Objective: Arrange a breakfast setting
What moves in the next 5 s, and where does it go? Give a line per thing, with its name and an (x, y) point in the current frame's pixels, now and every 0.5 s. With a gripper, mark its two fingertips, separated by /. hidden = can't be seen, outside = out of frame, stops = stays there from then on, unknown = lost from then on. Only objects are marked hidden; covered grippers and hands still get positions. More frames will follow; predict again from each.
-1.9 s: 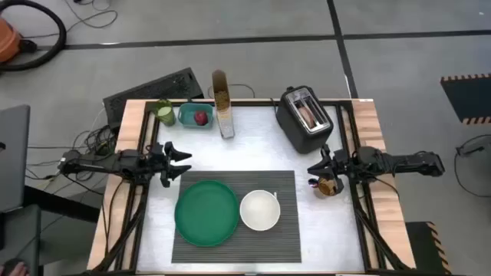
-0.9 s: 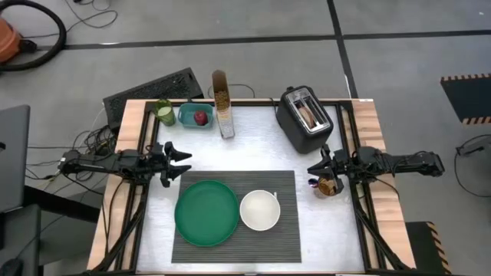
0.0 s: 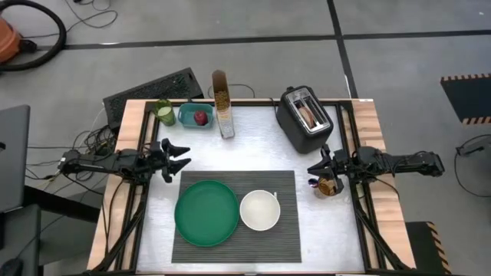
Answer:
robot's left gripper: (190, 150)/(191, 160) (190, 149)/(190, 155) (158, 115)/(144, 122) (176, 88)/(166, 101) (201, 91)/(217, 106) (212, 138)/(230, 148) (226, 149)/(243, 156) (224, 145)/(240, 147) (223, 140)/(240, 140) (222, 142)/(238, 142) (227, 147)/(243, 149)

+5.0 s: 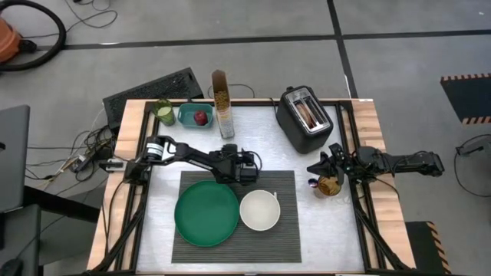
open cereal box: (223, 108) (223, 108) (223, 108) (223, 108) (223, 108) (221, 106) (219, 104) (226, 107) (234, 109) (225, 112) (223, 139)
robot's left gripper: (227, 147)/(243, 149) (234, 143)/(250, 145) (233, 142)/(249, 142) (229, 144)/(245, 144) (221, 138)/(237, 138) (218, 129)/(234, 130) (216, 128)/(225, 128) (223, 132)/(227, 132) (229, 135)/(233, 137) (225, 143)/(228, 146) (215, 173)/(216, 177)
robot's right gripper: (307, 170)/(307, 169) (307, 170)/(307, 169) (307, 170)/(307, 169) (307, 170)/(307, 169) (307, 168)/(306, 166) (307, 167)/(306, 166) (307, 167)/(306, 166) (307, 168)/(306, 166) (309, 163)/(308, 161) (343, 148)/(340, 146) (351, 144)/(349, 142)

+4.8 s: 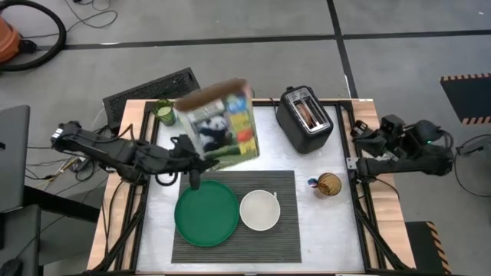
open cereal box: (219, 125) (230, 161) (239, 189) (235, 185) (231, 181) (230, 179) (232, 178) (234, 178) (236, 176) stops
robot's left gripper: (217, 157)/(218, 161) (204, 184)/(204, 189) (192, 177)/(191, 182) (196, 167)/(194, 172) (198, 158)/(195, 162) (203, 148)/(200, 151) (206, 142)/(203, 145) (210, 147)/(207, 149) (215, 144)/(212, 147) stops
robot's right gripper: (355, 142)/(352, 140) (346, 145)/(344, 143) (343, 146)/(341, 144) stops

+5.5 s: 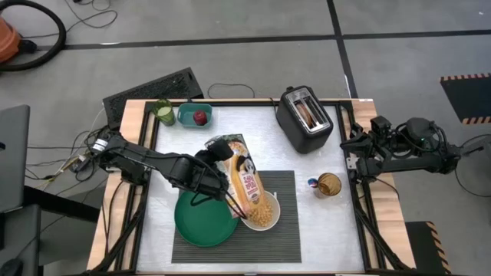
open cereal box: (238, 176) (238, 176) (241, 181) (245, 186) (225, 142) (219, 113) (232, 100) (237, 92) (238, 100) (235, 102) (232, 101)
robot's left gripper: (220, 144)/(217, 146) (219, 145)/(216, 147) (215, 158)/(212, 161) (210, 168)/(210, 172) (212, 160)/(216, 164) (217, 142)/(221, 143) (225, 129)/(230, 129) (235, 123)/(239, 123) (240, 127)/(243, 127) (233, 129)/(237, 129) (232, 128)/(236, 128)

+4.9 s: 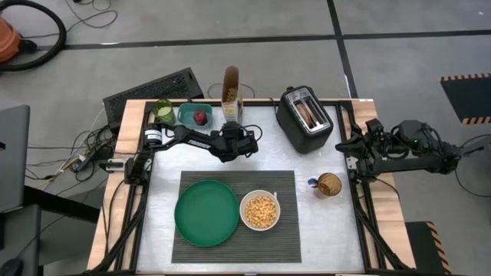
robot's left gripper: (233, 127)/(236, 127) (231, 131)/(235, 131) (229, 135)/(239, 137) (228, 141)/(240, 145) (230, 154)/(241, 160) (226, 146)/(239, 154) (215, 132)/(228, 140) (211, 133)/(224, 141) stops
robot's right gripper: (335, 148)/(334, 146) (335, 148)/(334, 146) (334, 146)/(334, 144) (332, 145)/(331, 142) (328, 150)/(328, 144) (318, 169)/(319, 161) (319, 184)/(320, 172) (314, 193)/(318, 181) (308, 196)/(314, 182) (312, 190)/(318, 178) (316, 185)/(316, 185)

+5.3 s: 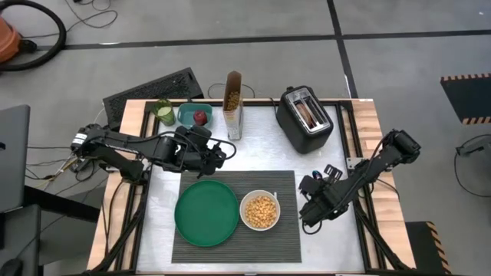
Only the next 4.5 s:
robot's right gripper: (316, 185)/(316, 185) (304, 186)/(307, 182) (297, 183)/(310, 171) (301, 183)/(314, 172) (297, 184)/(310, 172) (299, 176)/(309, 163) (314, 175)/(317, 160) (325, 171)/(323, 156) (321, 175)/(314, 163) (319, 177)/(314, 166)

